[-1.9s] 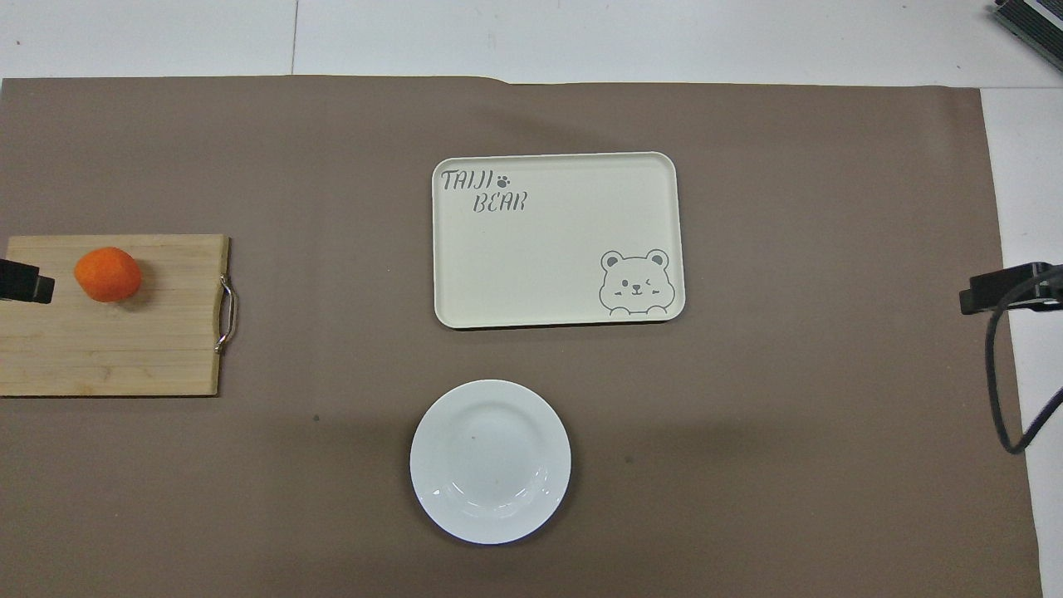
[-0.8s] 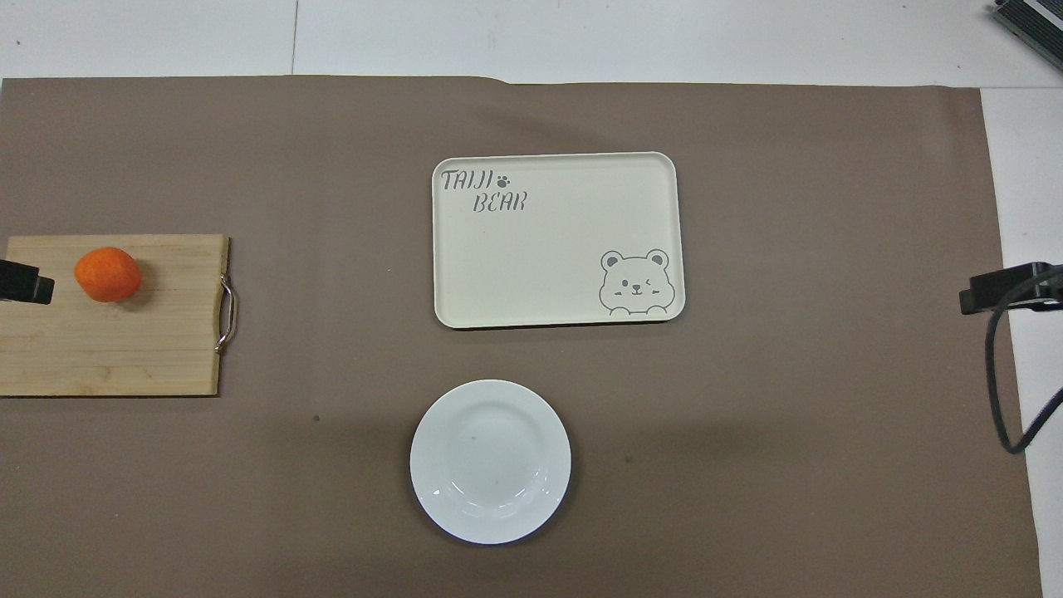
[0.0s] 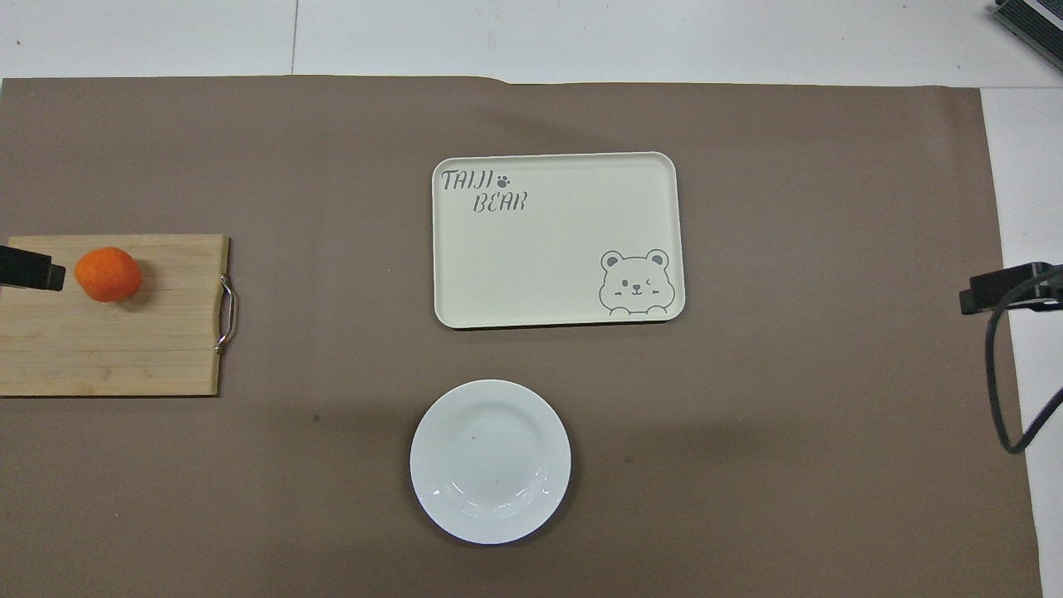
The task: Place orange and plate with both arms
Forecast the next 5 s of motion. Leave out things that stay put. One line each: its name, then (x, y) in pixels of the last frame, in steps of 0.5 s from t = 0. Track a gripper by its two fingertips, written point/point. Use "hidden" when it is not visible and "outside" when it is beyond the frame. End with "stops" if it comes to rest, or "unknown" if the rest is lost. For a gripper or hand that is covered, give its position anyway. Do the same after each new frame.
orange fruit: (108, 274) (108, 274) (108, 274) (108, 274) (109, 274) (108, 271) (149, 293) (276, 350) hidden hidden (497, 475)
robot's left gripper: (52, 274)/outside (56, 230)/outside (82, 237)/(11, 212) (125, 280)/(72, 246) (122, 294)/(76, 256) (124, 289)/(85, 258) (142, 308)/(104, 276) (293, 360)/(248, 331) (470, 429)/(424, 403) (514, 481)/(469, 457) (526, 464)/(468, 437)
robot's right gripper: outside/(969, 302) outside/(969, 302) outside/(969, 302) outside/(969, 302) outside/(969, 302) outside/(969, 302) outside/(969, 302) outside/(969, 302) outside/(969, 302) outside/(968, 307) (1013, 325)/(928, 323)

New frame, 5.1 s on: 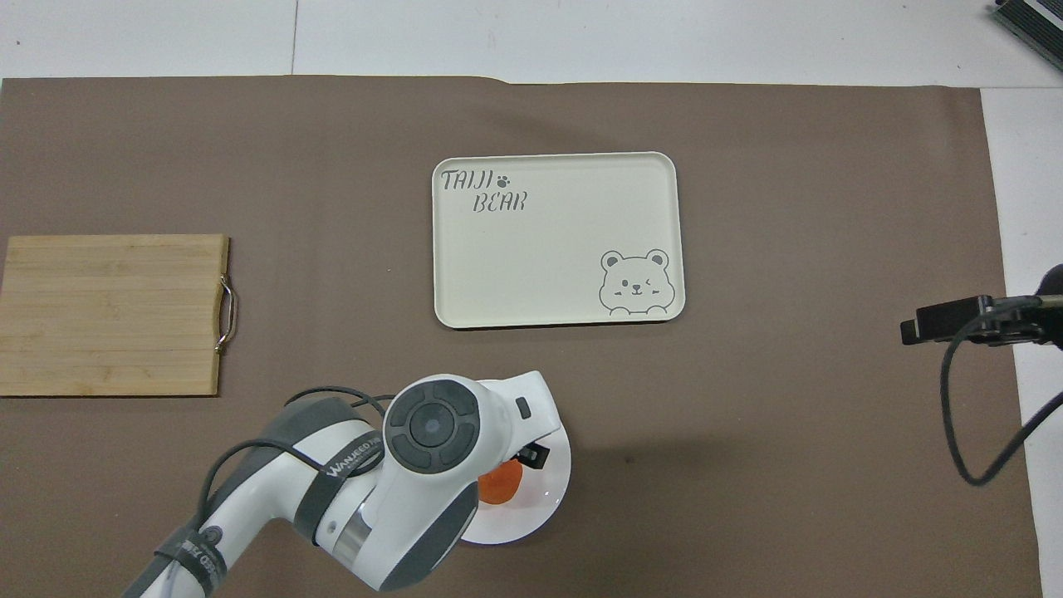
orange fruit: (497, 475) (498, 473) (498, 472) (498, 472) (498, 472) (498, 472) (498, 472) (498, 472) (498, 472) (485, 499) (500, 496)
robot's left gripper: (524, 444)/(464, 418) (405, 313)/(332, 295) (180, 258)/(92, 236) (89, 291)/outside (71, 295)/outside stops
robot's right gripper: (984, 336)/(904, 334) (866, 366)/(800, 366) (756, 389)/(702, 386) (694, 409)/(648, 404) (654, 422)/(612, 420) (600, 420)/(566, 421) (573, 433)/(546, 436) (568, 454)/(543, 458) (548, 469)/(531, 472) (540, 482)/(537, 482) (539, 475)/(536, 475)

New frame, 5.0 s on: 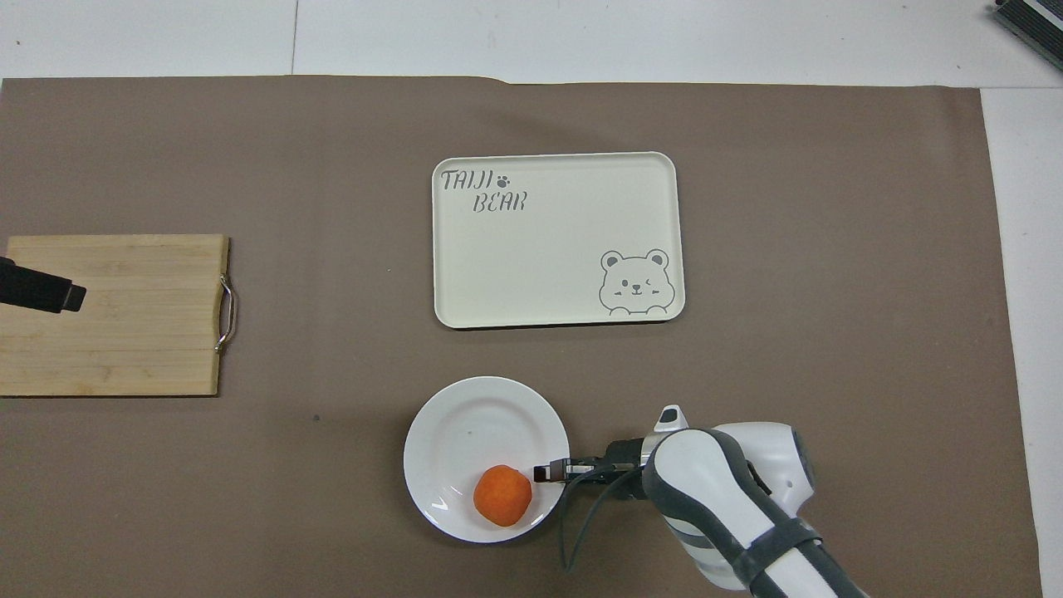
orange fruit: (502, 495) (497, 448) (517, 371) (516, 302) (519, 261) (525, 245) stops
white round plate: (487, 458) (482, 412) (506, 335) (523, 270) (541, 238) (548, 227) stops
robot's right gripper: (539, 475)/(536, 474) (532, 437)/(530, 436) (554, 367)/(551, 365) (565, 308)/(562, 305) (587, 262)/(584, 259) (589, 266)/(585, 261) (632, 255)/(603, 228) (715, 248)/(669, 224) (860, 246)/(795, 237) (981, 251)/(898, 262) (1029, 266)/(937, 273)

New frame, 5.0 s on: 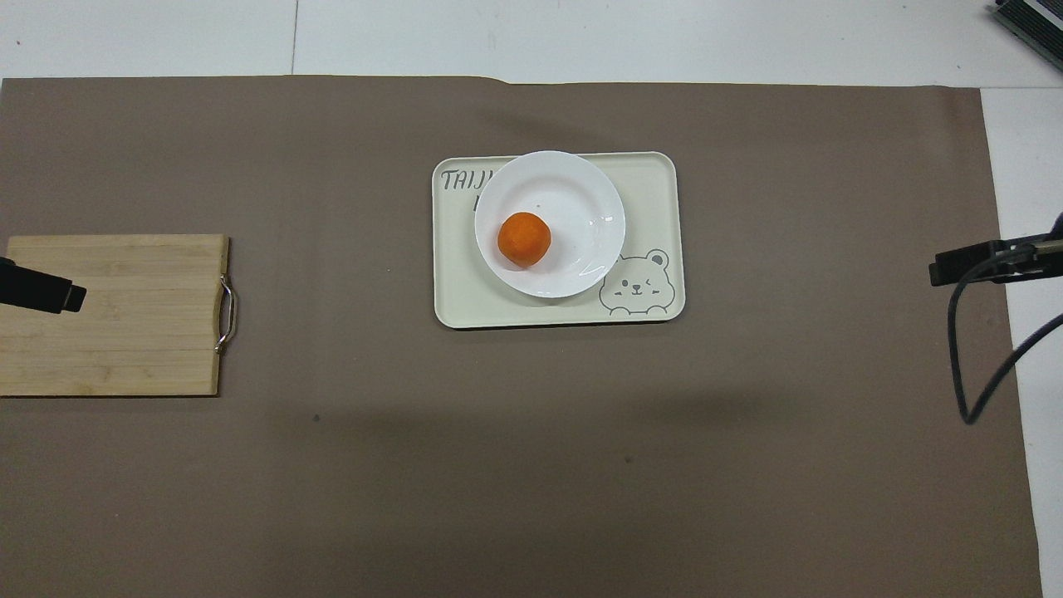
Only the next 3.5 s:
robot's right gripper: (1031, 269)/(939, 276) outside/(974, 289) outside/(967, 292) (1045, 288)/(950, 293) (1044, 289)/(950, 293) (1045, 288)/(950, 288) (1022, 274)/(929, 276) (1013, 267)/(921, 267)

